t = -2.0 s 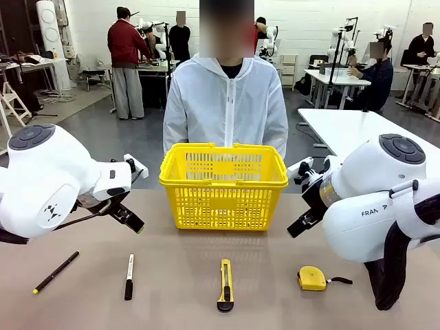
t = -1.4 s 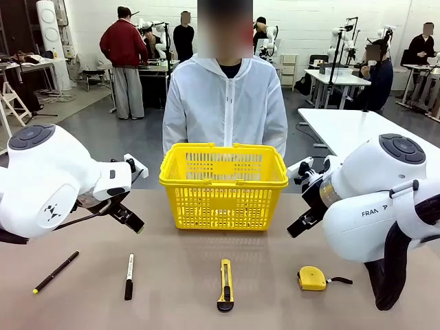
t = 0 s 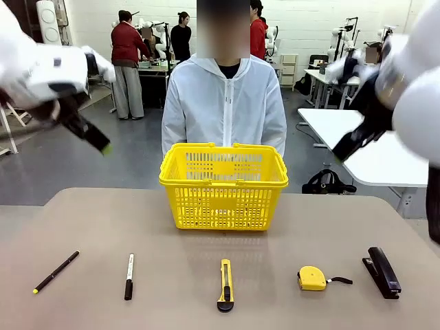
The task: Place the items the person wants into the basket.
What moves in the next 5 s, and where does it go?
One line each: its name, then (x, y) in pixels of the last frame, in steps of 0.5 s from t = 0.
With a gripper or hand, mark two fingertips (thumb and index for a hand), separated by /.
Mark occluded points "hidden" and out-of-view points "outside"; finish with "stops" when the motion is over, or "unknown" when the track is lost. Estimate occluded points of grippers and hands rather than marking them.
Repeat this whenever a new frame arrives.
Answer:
hand on the right: outside outside outside outside outside (294, 140)/(300, 142) (364, 184)/(377, 186) (352, 200)/(366, 215) (350, 200)/(365, 216) (349, 200)/(364, 217) (352, 204)/(368, 220)
robot's left gripper: (107, 150)/(80, 131) (105, 135)/(78, 116) (56, 125)/(48, 123) outside outside outside stops
robot's right gripper: (370, 138)/(338, 158) (371, 122)/(338, 143) (422, 125)/(401, 126) outside outside outside outside outside outside/(416, 182) (415, 220)/(380, 210) (409, 220)/(374, 214)

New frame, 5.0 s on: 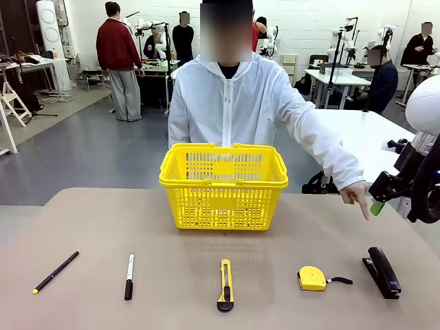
black stapler: (382, 273) (382, 273) (382, 273) (382, 273) (382, 273) (382, 273) (382, 270) (381, 253) (351, 224) (302, 187) (253, 149)
hand on the right: (352, 204)/(368, 220) (349, 202)/(365, 219) (346, 201)/(362, 218) (346, 201)/(362, 217) (345, 203)/(361, 219) (333, 194)/(342, 204) (291, 170)/(299, 175) outside outside outside outside
robot's right gripper: (409, 220)/(374, 214) (409, 224)/(374, 217) (400, 243)/(365, 241) (397, 256)/(362, 255) (395, 254)/(361, 256) (384, 265)/(373, 265) (380, 267)/(379, 267) (385, 263)/(373, 263) (378, 186)/(366, 186) (307, 140)/(298, 142) (253, 143)/(247, 145)

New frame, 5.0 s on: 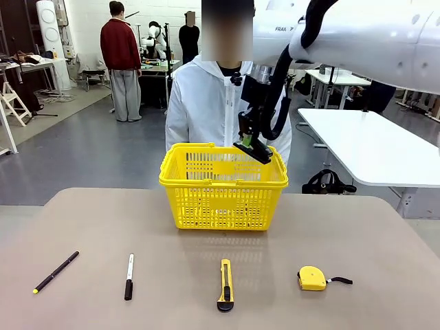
black stapler: (253, 149) (249, 154) (245, 160) (237, 179) (234, 205) (233, 210) stops
robot's right gripper: (253, 143)/(247, 145) (253, 143)/(246, 145) (247, 150)/(242, 152) (234, 173)/(231, 176) (238, 167)/(230, 176) (237, 167)/(229, 177) (244, 149)/(233, 159) (300, 118)/(274, 128) (362, 185)/(330, 192) (367, 189)/(334, 197) (373, 184)/(341, 192)

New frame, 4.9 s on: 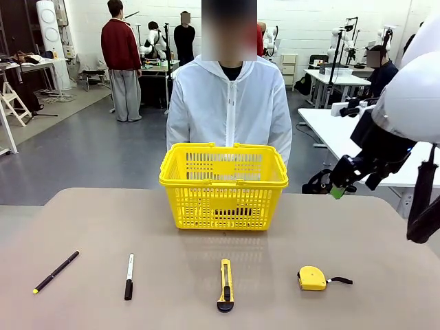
robot's left gripper: outside outside outside outside outside outside outside outside outside (48, 207)/(23, 198) (51, 220)/(26, 209)
robot's right gripper: (368, 189)/(335, 196) outside/(438, 141) outside outside stops

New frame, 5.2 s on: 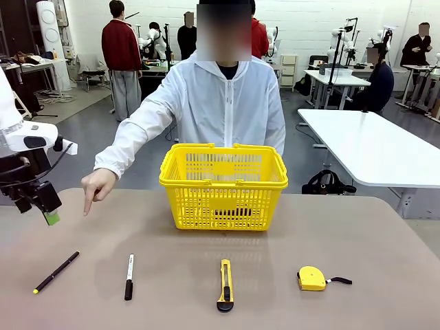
black pen with yellow tip: (56, 272) (56, 272) (56, 272) (56, 272) (56, 272) (56, 272) (56, 272) (56, 272) (56, 272) (39, 253) (14, 170)
robot's left gripper: (52, 223)/(28, 213) (57, 233)/(33, 222) (63, 258)/(43, 245) (70, 266)/(50, 253) (75, 268)/(55, 255) (76, 274)/(57, 262) (73, 273)/(59, 263) (68, 270)/(64, 268) (67, 270)/(65, 268) (56, 256)/(54, 255) (23, 172)/(21, 170)

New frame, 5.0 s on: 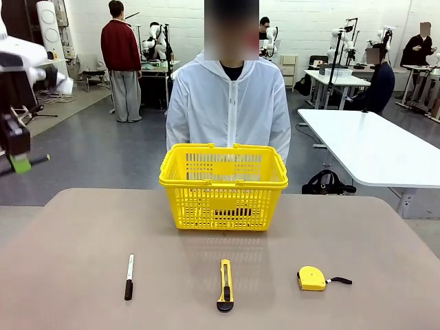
black pen with yellow tip: (14, 170) (19, 146) (21, 146) (138, 141) (184, 149) (196, 165) (195, 174) (200, 190) (204, 206) stops
robot's left gripper: (23, 172)/(21, 170) (30, 147)/(27, 145) (31, 147)/(29, 145) (144, 139)/(143, 137) (194, 148)/(194, 146) (204, 166)/(204, 164) (203, 172)/(202, 171) (203, 176)/(201, 162) (204, 176)/(202, 162) (198, 165)/(196, 152) (113, 149)/(114, 133)

